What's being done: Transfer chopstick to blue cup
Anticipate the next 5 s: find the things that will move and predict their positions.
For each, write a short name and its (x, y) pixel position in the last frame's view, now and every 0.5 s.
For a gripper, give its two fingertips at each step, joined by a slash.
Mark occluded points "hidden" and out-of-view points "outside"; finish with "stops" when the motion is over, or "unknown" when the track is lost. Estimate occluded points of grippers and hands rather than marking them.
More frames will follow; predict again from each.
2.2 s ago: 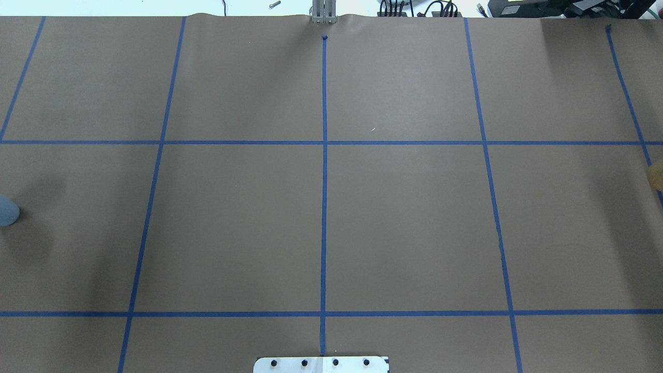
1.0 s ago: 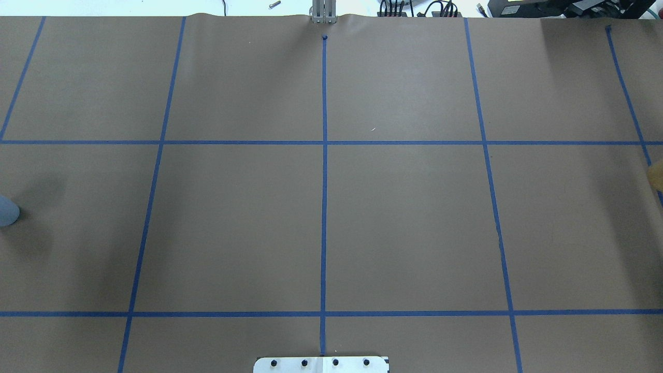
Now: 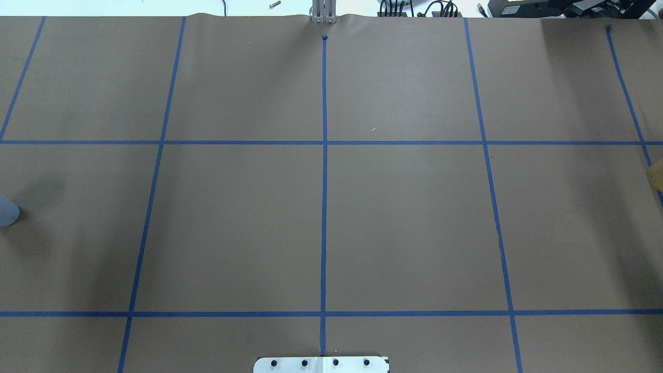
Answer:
blue cup: (3, 209) (3, 209) (3, 209) (3, 208) (6, 202) (41, 172) (137, 130) (267, 142) (318, 181) (327, 200) (327, 202)
robot's left gripper: outside outside outside outside outside (11, 165)/(12, 165) (124, 127)/(126, 126) (248, 143)/(251, 142) (297, 181)/(300, 181) (308, 202)/(311, 201) (300, 201)/(321, 200)

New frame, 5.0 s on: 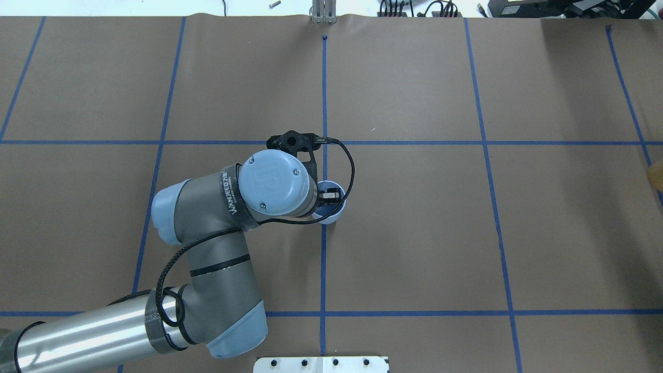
robot's left gripper: (301, 202)/(319, 201) (272, 166)/(316, 161) (146, 95)/(187, 98) outside/(0, 79) outside outside stops

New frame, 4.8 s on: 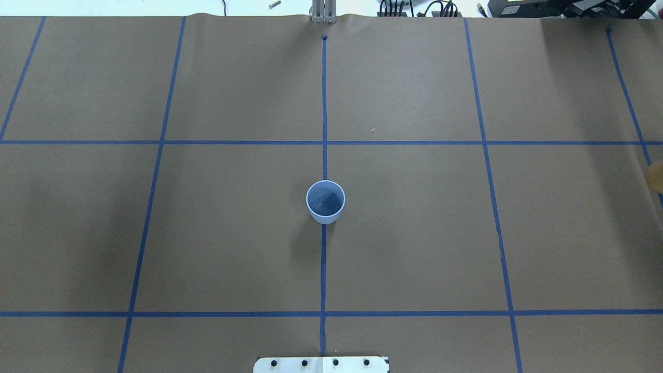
pink chopstick: hidden hidden (536, 87) (426, 104) (361, 134) (352, 156) (346, 176) (343, 183) stops
robot's right gripper: outside outside (567, 34)/(571, 35) (452, 57)/(456, 59) (384, 91)/(388, 93) (372, 114)/(376, 116) (365, 138)/(369, 140) (346, 128)/(378, 142) (406, 80)/(454, 89) (572, 49)/(617, 46) outside

